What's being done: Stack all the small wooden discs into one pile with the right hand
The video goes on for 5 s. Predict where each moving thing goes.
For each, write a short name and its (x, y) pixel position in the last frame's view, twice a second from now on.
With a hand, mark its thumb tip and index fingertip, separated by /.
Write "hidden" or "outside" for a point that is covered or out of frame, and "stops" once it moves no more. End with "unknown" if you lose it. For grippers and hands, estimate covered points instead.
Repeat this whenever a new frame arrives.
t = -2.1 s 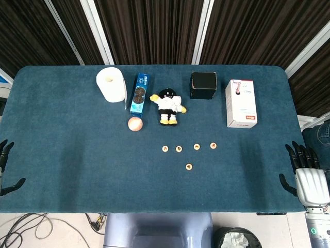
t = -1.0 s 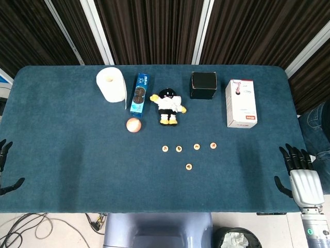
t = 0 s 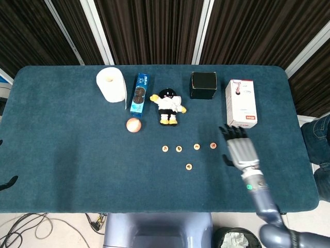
small wooden disc: (165, 149) (165, 149) (165, 149) (165, 149) (165, 149) (165, 149) (165, 149) (165, 149) (165, 149) (168, 145) (182, 145)
left robot hand: (17, 177)/(2, 141) (15, 176)/(0, 140) (14, 175)/(0, 140) (14, 175)/(0, 139) (13, 175)/(0, 139) stops
right robot hand: (224, 156)/(220, 128) (189, 153)/(188, 133) (173, 154)/(174, 137) (168, 153)/(169, 139) (166, 154)/(167, 141) (165, 154)/(167, 143) (166, 153)/(166, 144) (165, 153)/(166, 145) (165, 153)/(166, 145) (168, 149)/(169, 141) (183, 149)/(184, 141)

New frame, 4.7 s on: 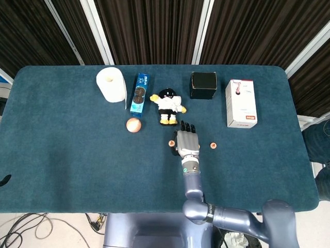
small wooden disc: (172, 144) (189, 147) (202, 144) (209, 144) (213, 144) stops
right robot hand: (172, 147)/(173, 139) (190, 150)/(190, 143) (203, 147)/(203, 139) (210, 147)/(210, 140) (214, 148)/(214, 140) stops

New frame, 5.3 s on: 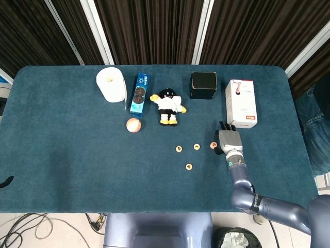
small wooden disc: (179, 149) (179, 149) (179, 149) (179, 149) (179, 149) (179, 149) (179, 149) (179, 149) (187, 147) (201, 144) (205, 143)
right robot hand: (215, 149)/(216, 140) (206, 147)/(205, 135) (188, 150)/(186, 137) (183, 152)/(182, 140) (181, 153)/(180, 142) (181, 153)/(180, 144) (180, 152)/(179, 145) (180, 153)/(179, 145) (188, 151)/(188, 143) (201, 147)/(201, 139) (206, 147)/(206, 139)

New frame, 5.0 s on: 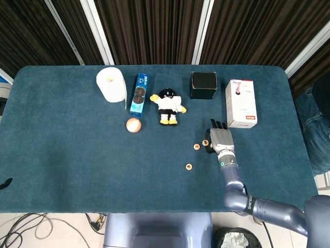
small wooden disc: (205, 143) (208, 143) (211, 144) stops
right robot hand: (206, 147)/(206, 139) (209, 147)/(209, 139) (212, 147)/(213, 139) (214, 148)/(214, 140) (215, 148)/(216, 141) (215, 148)/(216, 141) (215, 148)/(216, 141) (215, 148)/(216, 141) (215, 149)/(216, 140) (212, 148)/(212, 139) (204, 149)/(204, 138)

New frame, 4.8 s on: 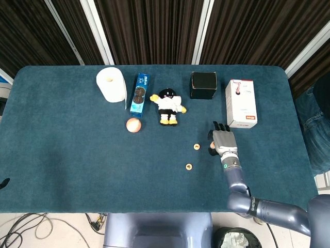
small wooden disc: (196, 147) (196, 147) (196, 147) (196, 147) (196, 147) (196, 148) (197, 148) (198, 142) (212, 138) (213, 142) (215, 143)
right robot hand: (209, 148)/(209, 137) (197, 150)/(196, 140) (198, 151)/(198, 141) (199, 150)/(199, 142) (198, 151)/(198, 143) (197, 151)/(197, 144) (198, 151)/(197, 144) (199, 146)/(199, 138) (212, 142)/(212, 134) (214, 145)/(214, 137) (215, 147)/(216, 139)

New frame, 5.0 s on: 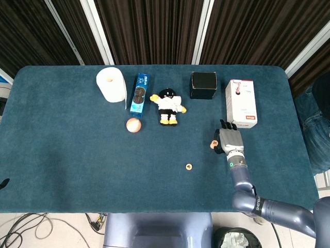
right robot hand: (215, 147)/(216, 139) (216, 147)/(216, 139) (216, 147)/(216, 139) (215, 147)/(215, 139) (209, 149)/(208, 138) (196, 158)/(192, 145) (190, 169)/(185, 157) (190, 172)/(186, 159) (190, 172)/(187, 161) (191, 172)/(188, 163) (190, 168)/(188, 160)

